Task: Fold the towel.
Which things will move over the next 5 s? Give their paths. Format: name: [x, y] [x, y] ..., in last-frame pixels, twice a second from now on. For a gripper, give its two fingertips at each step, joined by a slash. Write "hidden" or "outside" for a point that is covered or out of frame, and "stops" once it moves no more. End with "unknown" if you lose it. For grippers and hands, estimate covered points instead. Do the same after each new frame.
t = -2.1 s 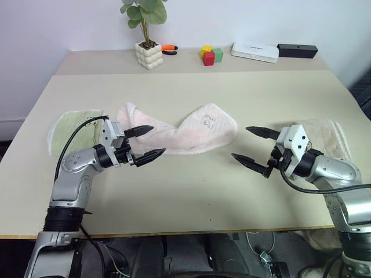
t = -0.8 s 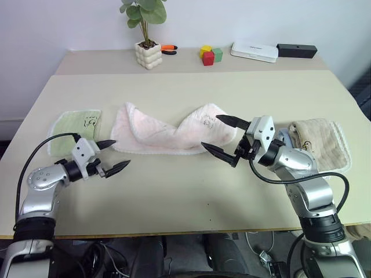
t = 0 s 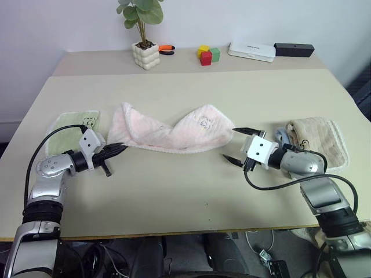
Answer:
pink towel: [173, 133] [173, 133] [172, 133] [172, 134] [171, 136] [169, 136] [170, 140] [175, 147] [178, 152] [177, 150] [179, 137]
left gripper: [124, 143]/[128, 146] [122, 146]/[126, 149] [122, 144]/[126, 147] [121, 149]/[126, 153] [121, 152]/[126, 156] [121, 152]/[127, 155] [122, 148]/[127, 151] [123, 145]/[128, 149] [126, 144]/[130, 148] [126, 140]/[131, 145] [121, 127]/[126, 130]
right gripper: [232, 129]/[223, 155] [221, 129]/[216, 148] [215, 140]/[214, 142] [223, 137]/[221, 149] [225, 122]/[222, 145] [221, 125]/[219, 137] [223, 145]/[222, 148] [229, 154]/[229, 168] [233, 153]/[234, 177] [236, 155]/[235, 161] [250, 150]/[248, 155]

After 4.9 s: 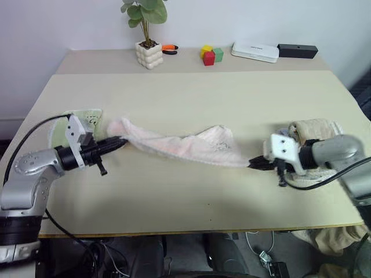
pink towel: [180, 146] [176, 99] [179, 85] [189, 118] [193, 133] [191, 137] [191, 153] [194, 155] [193, 148] [193, 146] [192, 144]
left gripper: [123, 137]/[128, 140] [112, 86]/[117, 90] [114, 72]/[118, 76] [125, 116]/[129, 121] [127, 135]/[130, 141] [119, 144]/[123, 149] [112, 161]/[117, 167] [118, 145]/[123, 149] [128, 126]/[133, 130] stops
right gripper: [249, 161]/[247, 166] [254, 106]/[252, 110] [256, 98]/[254, 102] [252, 133]/[247, 149] [253, 149]/[247, 170] [261, 162]/[258, 173] [265, 188]/[266, 193] [265, 169]/[267, 175] [257, 144]/[258, 149] [252, 133]/[254, 137] [248, 133]/[250, 137]

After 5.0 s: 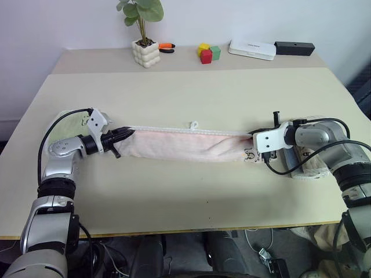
left gripper: [130, 127]/[135, 130] [122, 113]/[137, 127] [121, 99]/[134, 107] [145, 102]/[148, 104] [135, 114]/[139, 114] [131, 116]/[137, 118] [137, 101]/[155, 113] [146, 105]/[155, 126] stops
right gripper: [248, 133]/[250, 137] [251, 112]/[251, 137] [256, 101]/[249, 122] [231, 113]/[228, 114] [247, 126]/[244, 128] [262, 130]/[254, 131] [280, 122]/[253, 122] [279, 161]/[258, 152] [275, 166]/[257, 155] [267, 154]/[261, 151] [252, 133]/[248, 133]

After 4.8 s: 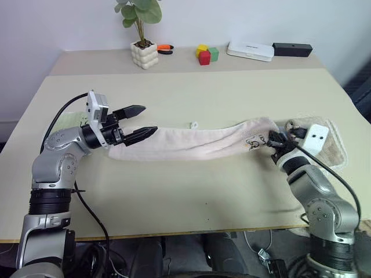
pink towel: [194, 142] [180, 142] [175, 143] [171, 143] [168, 144] [168, 144] [168, 144] [170, 144] [172, 144] [185, 141] [198, 137]
left gripper: [146, 107]/[158, 127] [145, 107]/[157, 126] [145, 107]/[157, 126] [144, 107]/[157, 127] [144, 112]/[157, 129] [142, 135]/[157, 141] [142, 155]/[151, 153] [123, 154]/[128, 151] [120, 148]/[123, 147] [156, 137]/[159, 137] [192, 126]/[196, 127]
right gripper: [272, 132]/[270, 131] [220, 136]/[217, 137] [204, 133]/[196, 143] [187, 130]/[176, 149] [191, 107]/[175, 123] [195, 132]/[191, 136] [195, 126]/[183, 141] [217, 120]/[209, 147] [221, 119]/[212, 147] [237, 120]/[225, 146] [253, 122]/[238, 145]

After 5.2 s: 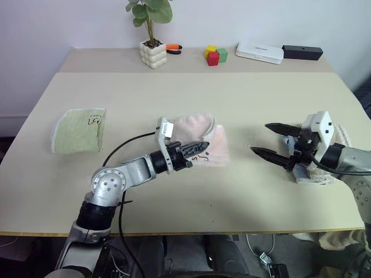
pink towel: [198, 140] [206, 145] [205, 144] [205, 145] [205, 145] [204, 145] [203, 145] [204, 145] [215, 145] [204, 128] [133, 89]
left gripper: [206, 142]/[210, 144] [226, 162]/[230, 164] [221, 144]/[236, 159] [196, 119]/[200, 119] [194, 126]/[202, 127] [186, 131]/[198, 131] [182, 141]/[190, 141] [186, 151]/[191, 151] [201, 153]/[205, 153] [193, 134]/[196, 135] [132, 91]/[135, 90]
right gripper: [265, 125]/[250, 148] [266, 120]/[251, 144] [259, 109]/[242, 132] [233, 114]/[228, 117] [229, 133]/[221, 135] [240, 125]/[223, 131] [243, 115]/[226, 128] [244, 108]/[225, 127] [244, 106]/[225, 125] [250, 115]/[234, 136] [234, 120]/[222, 144]

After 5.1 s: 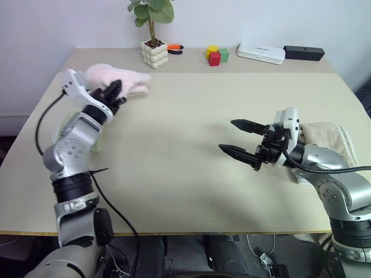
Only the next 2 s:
pink towel: [116, 81] [79, 81] [73, 121] stops
left gripper: [118, 81]/[121, 81] [80, 83]/[83, 82] [75, 133]/[80, 130] [89, 143]/[99, 135] [130, 128]/[145, 135]
right gripper: [230, 121]/[219, 145] [222, 124]/[214, 149] [224, 125]/[216, 149] [225, 121]/[219, 145] [232, 120]/[226, 148]

